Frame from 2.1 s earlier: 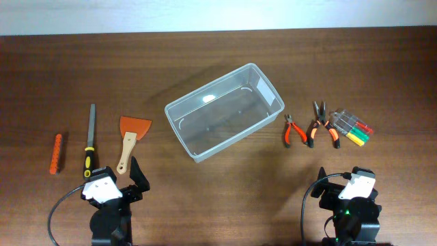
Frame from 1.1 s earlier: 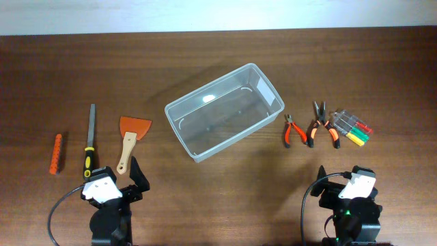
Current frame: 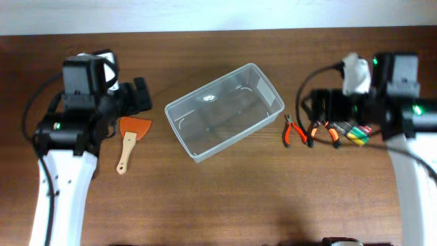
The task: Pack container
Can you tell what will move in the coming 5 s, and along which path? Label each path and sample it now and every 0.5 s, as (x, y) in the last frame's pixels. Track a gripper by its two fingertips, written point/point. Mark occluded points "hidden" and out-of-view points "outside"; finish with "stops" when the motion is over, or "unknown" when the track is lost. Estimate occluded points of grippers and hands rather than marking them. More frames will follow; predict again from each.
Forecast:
clear plastic container: (225, 112) (225, 112) (225, 112) (224, 110) (223, 102) (226, 100) (227, 100) (227, 100) (223, 101) (217, 103) (217, 103)
robot's left gripper: (112, 94)/(150, 86) (143, 102)/(167, 99) (205, 132)/(205, 132) (214, 152)/(214, 152) (194, 147)/(194, 147) (177, 139)/(177, 139) (107, 117)/(119, 115) (80, 123)/(95, 118) (69, 128)/(88, 121) (82, 136)/(100, 129) (104, 142)/(122, 140)
robot's right gripper: (299, 99)/(332, 99) (268, 95)/(285, 94) (272, 99)/(273, 99) (271, 107)/(271, 107) (273, 115)/(273, 115) (273, 113)/(273, 113) (315, 71)/(315, 71) (286, 102)/(286, 102) (273, 104)/(273, 104) (302, 103)/(302, 103) (368, 88)/(395, 108)

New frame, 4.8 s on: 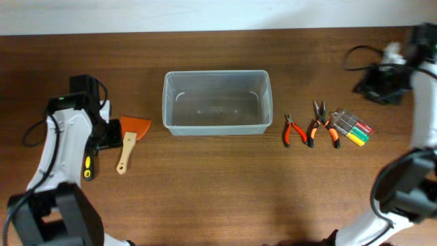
orange scraper with wooden handle: (132, 140) (132, 140) (132, 140) (132, 140) (135, 140) (132, 134) (125, 52) (175, 82) (204, 101) stops
robot's left gripper: (99, 147)/(119, 144) (105, 135)/(124, 137) (121, 143)/(138, 149) (122, 140)/(137, 145) (129, 140)/(137, 142) (125, 130)/(133, 133) (126, 44)/(137, 49) (208, 79)/(210, 88) (201, 92)/(202, 100) (178, 66)/(195, 96) (79, 115)/(114, 115)
robot's right gripper: (355, 89)/(365, 96) (393, 92)/(422, 114) (413, 101)/outside stops

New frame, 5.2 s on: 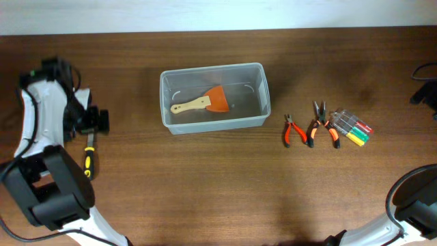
metal file with black and yellow handle: (90, 143) (90, 143) (90, 143) (90, 143) (90, 143) (90, 143) (90, 140) (98, 109) (155, 47) (232, 82) (226, 83)
robot's left gripper: (74, 139)/(108, 133) (77, 158)/(109, 150) (76, 154)/(106, 148) (84, 157)/(103, 154) (83, 157)/(102, 155) (86, 154)/(97, 153) (88, 156)/(92, 155) (86, 113)/(90, 113) (167, 50)/(170, 53) (207, 88)/(207, 91) (203, 78)/(205, 91)

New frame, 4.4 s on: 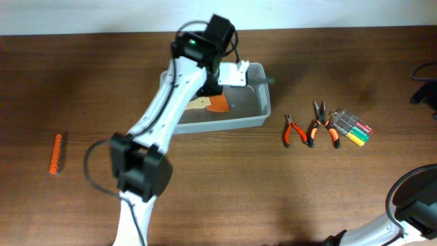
metal file with black and yellow handle: (234, 81) (227, 82) (221, 84) (215, 85) stops
orange socket rail: (58, 154) hidden hidden hidden hidden (58, 154) (58, 154) (58, 153) (59, 151) (71, 113) (166, 42)
robot's left gripper: (210, 84)/(210, 88) (204, 82)/(204, 86) (184, 71)/(196, 100) (67, 82)/(107, 94) (30, 150)/(62, 140) (47, 153)/(69, 149) (43, 153)/(65, 150) (46, 153)/(65, 151) (54, 152)/(55, 152) (75, 107)/(78, 107) (181, 41)/(183, 44)

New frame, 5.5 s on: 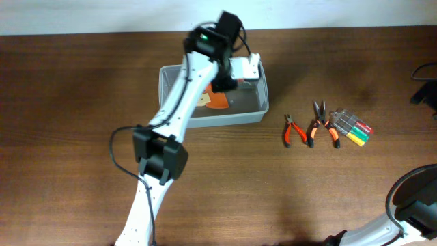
orange socket rail: (225, 84) (240, 98) stops
robot's left gripper: (231, 83)/(232, 86) (238, 74)/(240, 103) (180, 14)/(208, 44) (22, 65)/(65, 58) (10, 84)/(50, 72) stops
robot's right gripper: (414, 101)/outside (414, 101)/outside (412, 92)/outside (340, 89)/(370, 97) (301, 108)/(324, 108) (284, 144)/(301, 144) (278, 137)/(294, 137) (283, 139)/(287, 139) (291, 143)/(292, 143) (271, 87)/(272, 87) (231, 90)/(231, 90)

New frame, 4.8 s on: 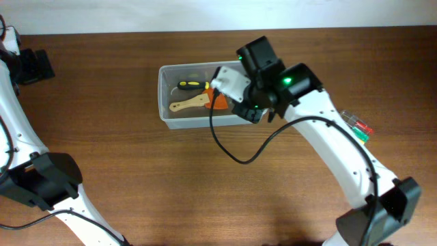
orange and black long-nose pliers: hidden hidden hidden (324, 126) (324, 126) (324, 126) (324, 129) (295, 104) (254, 83) (215, 91) (199, 104)
robot's right gripper: (237, 101)/(237, 100) (237, 90)/(237, 89) (235, 105)/(241, 94) (313, 68)/(329, 63) (311, 122)/(328, 125) (308, 134)/(321, 137) (313, 135)/(314, 135) (318, 98)/(318, 98) (220, 96)/(220, 96) (206, 95)/(206, 95) (211, 109)/(214, 99)

